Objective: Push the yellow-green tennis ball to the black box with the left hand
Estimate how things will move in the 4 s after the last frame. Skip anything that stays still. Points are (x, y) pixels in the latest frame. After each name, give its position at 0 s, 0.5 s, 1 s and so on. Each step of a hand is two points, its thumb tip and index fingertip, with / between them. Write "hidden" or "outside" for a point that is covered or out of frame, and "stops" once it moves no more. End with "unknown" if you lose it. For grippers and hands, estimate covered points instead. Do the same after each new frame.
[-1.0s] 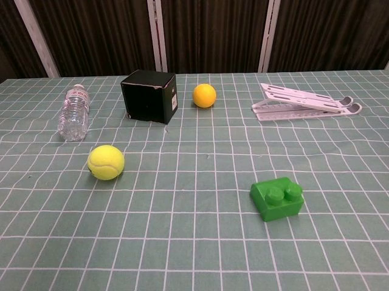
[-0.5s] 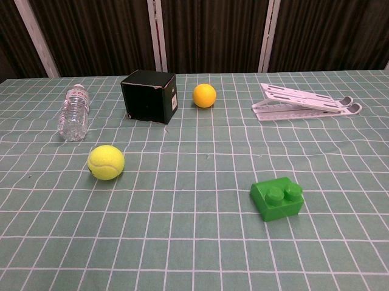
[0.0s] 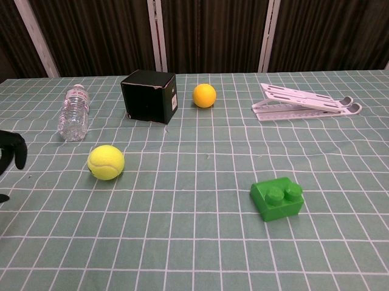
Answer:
yellow-green tennis ball: (106, 162) (106, 162) (107, 161) (114, 150) (128, 138) (139, 124) (143, 118) (145, 110) (149, 103)
left robot hand: (9, 198)/(20, 169) (67, 212)/(79, 185) (94, 213)/(106, 188) (103, 188)/(109, 175) (109, 170)/(113, 158) (123, 163)/(131, 147) (128, 148)/(136, 129) (137, 145)/(150, 118) (133, 140)/(146, 109)

